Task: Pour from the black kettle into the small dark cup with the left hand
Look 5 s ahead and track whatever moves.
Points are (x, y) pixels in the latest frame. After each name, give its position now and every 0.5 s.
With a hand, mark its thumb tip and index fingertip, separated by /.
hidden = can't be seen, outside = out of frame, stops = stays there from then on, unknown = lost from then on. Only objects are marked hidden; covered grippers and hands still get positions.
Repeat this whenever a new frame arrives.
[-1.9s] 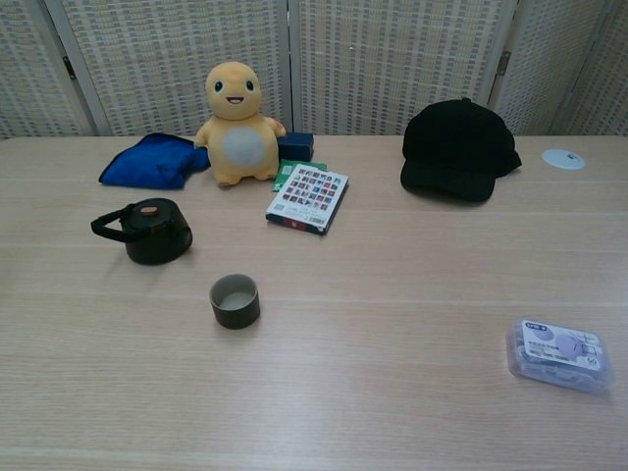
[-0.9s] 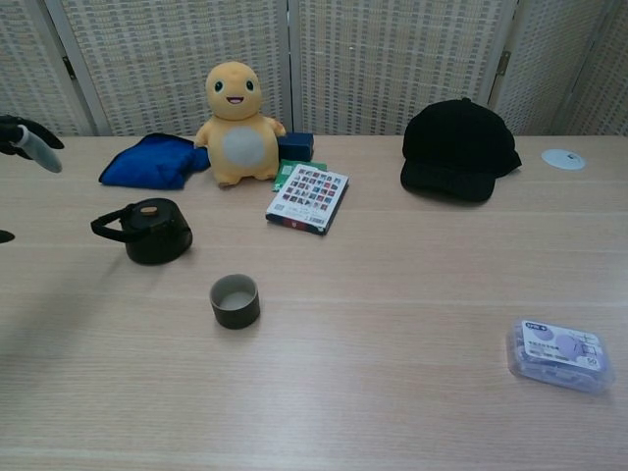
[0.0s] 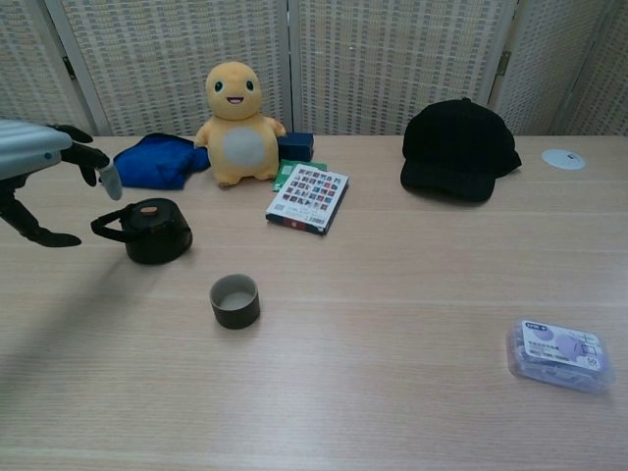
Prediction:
black kettle: (154, 231) (154, 231) (154, 231) (154, 231) (154, 231) (153, 231) (152, 234) (153, 236) (153, 237) (152, 240) (150, 245)
left hand: (78, 241)/(117, 197) (87, 243)/(116, 205) (98, 255)/(130, 215) (104, 260)/(134, 222) (106, 263)/(135, 226) (110, 268)/(137, 232) (111, 275)/(137, 237) (109, 283)/(134, 247) (111, 290)/(130, 259) (130, 295)/(128, 265) (152, 278)/(119, 258)

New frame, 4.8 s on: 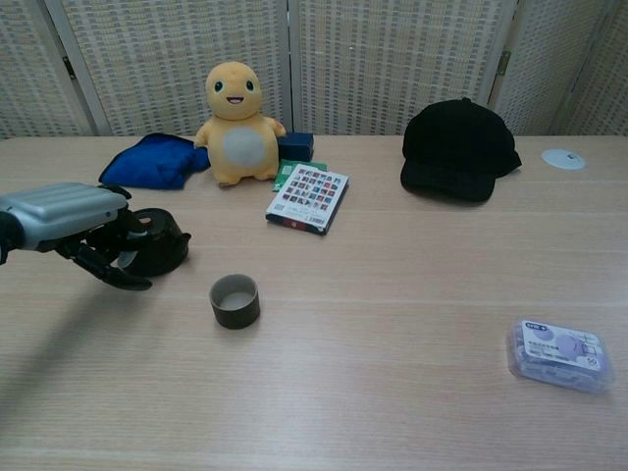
black kettle: (151, 242) (147, 249) (144, 253) (136, 258) (133, 250) (129, 234) (125, 229) (113, 226) (118, 235) (136, 246) (161, 252)
left hand: (149, 285)/(122, 264) (156, 269)/(114, 250) (160, 260)/(112, 236) (164, 236)/(106, 219) (163, 204)/(101, 200) (155, 187)/(97, 184) (152, 178)/(92, 176) (141, 175)/(80, 172) (152, 182)/(87, 179) (180, 194)/(109, 190) (211, 208)/(142, 199)

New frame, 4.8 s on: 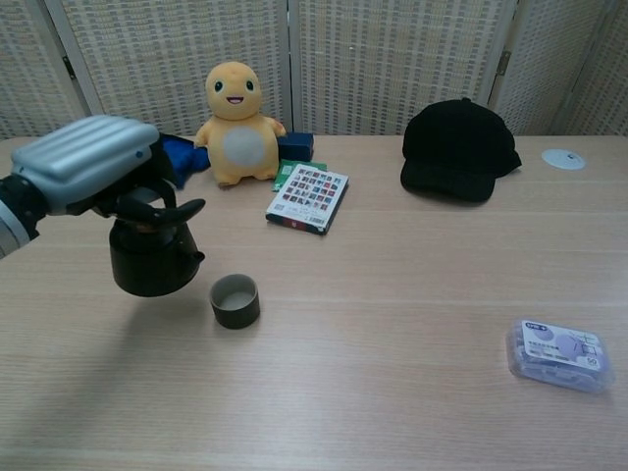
black kettle: (154, 250) (171, 254) (174, 250) (179, 244) (192, 251) (197, 237) (198, 231) (200, 229) (207, 229) stops
left hand: (203, 202)/(130, 196) (223, 216)/(160, 202) (229, 215)/(165, 200) (236, 216)/(175, 199) (248, 221)/(187, 204) (249, 219)/(194, 206) (249, 223)/(200, 211) (252, 229)/(206, 217) (258, 233)/(214, 221) (259, 233)/(216, 223) (260, 234)/(218, 224)

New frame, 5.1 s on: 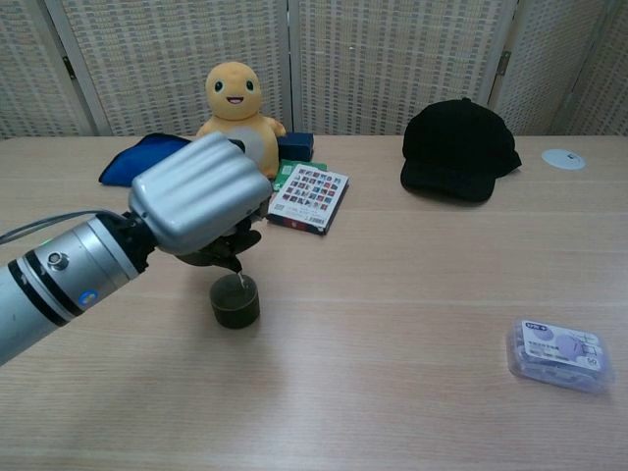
black kettle: (210, 227) (208, 224) (208, 235) (193, 214) (173, 217) (165, 234) (168, 246) (168, 252) (171, 253) (179, 253) (179, 257)
left hand: (260, 235)/(218, 225) (258, 231)/(216, 222) (261, 229)/(212, 216) (236, 186)/(183, 174) (212, 170)/(158, 163) (204, 173)/(149, 174) (207, 186)/(154, 189) (212, 201)/(163, 200) (216, 202)/(174, 203) (209, 186)/(186, 186) (182, 166)/(178, 161)

